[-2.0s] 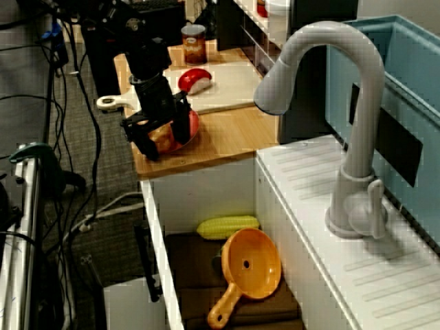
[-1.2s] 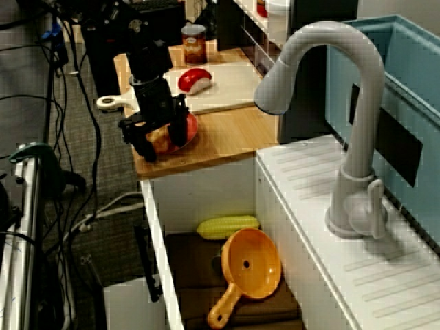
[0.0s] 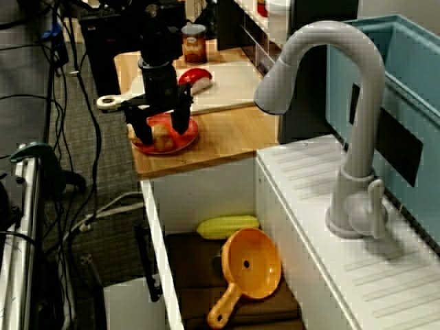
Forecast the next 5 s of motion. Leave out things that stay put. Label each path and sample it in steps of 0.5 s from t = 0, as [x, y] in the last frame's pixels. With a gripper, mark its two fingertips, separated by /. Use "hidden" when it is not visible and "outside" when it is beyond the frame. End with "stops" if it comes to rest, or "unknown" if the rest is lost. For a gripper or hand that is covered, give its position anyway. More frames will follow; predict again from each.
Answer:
black robot gripper: [148, 143]/[181, 131] [145, 143]/[178, 132] [144, 140]/[176, 129] [144, 139]/[175, 128] [141, 138]/[173, 126] [142, 142]/[172, 130] [141, 140]/[170, 126] [144, 137]/[170, 123] [144, 135]/[171, 123] [144, 139]/[172, 126] [145, 140]/[173, 126]

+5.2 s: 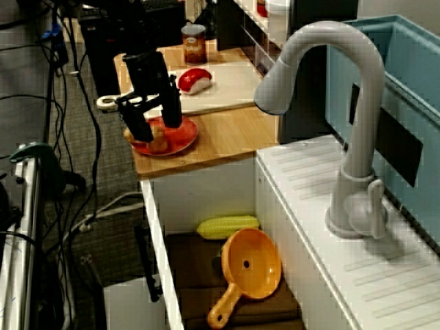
toy fried chicken piece: [147, 139] [147, 139] [148, 139] [150, 138] [147, 137] [147, 126] [148, 115] [146, 104] [141, 93] [139, 83] [140, 76]
black robot gripper: [146, 141]/[173, 126] [146, 145]/[174, 130] [147, 149]/[174, 133] [151, 153]/[175, 138] [153, 152]/[173, 139] [156, 141]/[175, 131] [157, 129]/[177, 119] [155, 117]/[174, 107] [149, 107]/[167, 96] [145, 97]/[163, 86] [145, 89]/[164, 78]

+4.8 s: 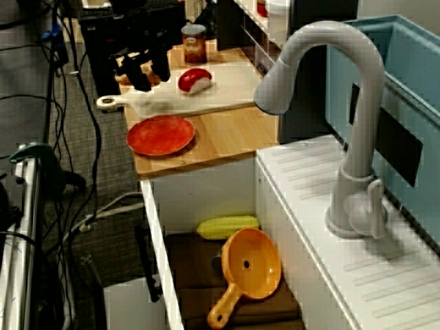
toy fried chicken piece: [140, 77] [141, 74] [142, 72] [143, 73] [145, 79] [148, 85] stops
black robot gripper: [145, 90]/[164, 79] [146, 87]/[165, 77] [147, 85]/[166, 75] [147, 86]/[166, 76] [148, 90]/[169, 78] [150, 93]/[173, 80] [150, 89]/[176, 76] [154, 89]/[181, 77] [160, 87]/[190, 78] [162, 80]/[197, 75] [158, 87]/[191, 81]

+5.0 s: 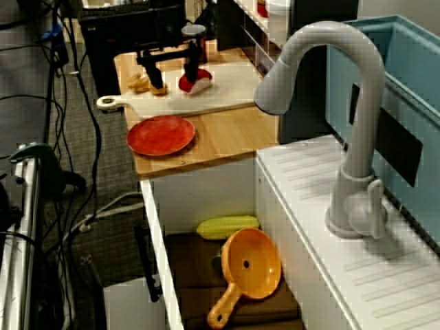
black robot gripper: [158, 87]/[191, 81] [149, 84]/[175, 74] [155, 95]/[171, 82] [166, 102]/[173, 88] [169, 94]/[168, 81] [172, 84]/[163, 76] [179, 79]/[165, 72] [184, 76]/[169, 69] [189, 74]/[173, 67] [192, 72]/[175, 64] [194, 74]/[177, 65]

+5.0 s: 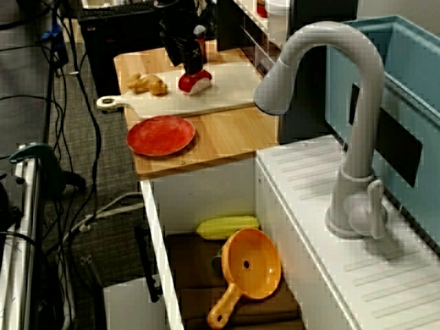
red and white toy sushi: [195, 81] [196, 81] [196, 80] [196, 77] [195, 74] [193, 71] [184, 67] [175, 70] [165, 80] [156, 89] [152, 100]
black robot gripper: [194, 74]/[177, 65] [197, 85]/[180, 73] [198, 91]/[181, 78] [194, 89]/[179, 78] [190, 87]/[178, 78] [185, 85]/[174, 78] [172, 81]/[163, 74] [161, 86]/[154, 78] [151, 96]/[145, 87] [141, 107]/[137, 96] [136, 118]/[133, 106]

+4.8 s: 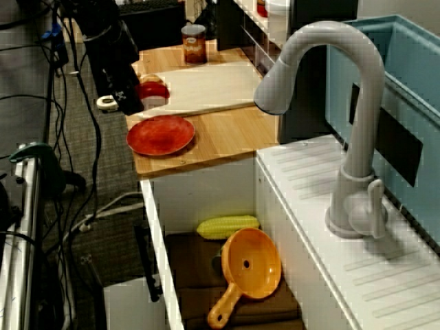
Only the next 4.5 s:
red and white toy sushi: [151, 95] [154, 109] [158, 122] [159, 128] [158, 129] [157, 131] stops
black robot gripper: [135, 113]/[132, 101] [138, 126]/[135, 114] [142, 140]/[139, 126] [147, 147]/[143, 131] [152, 150]/[147, 130] [150, 143]/[149, 122] [148, 126]/[149, 107] [147, 111]/[150, 93] [148, 102]/[156, 83] [151, 96]/[162, 75]

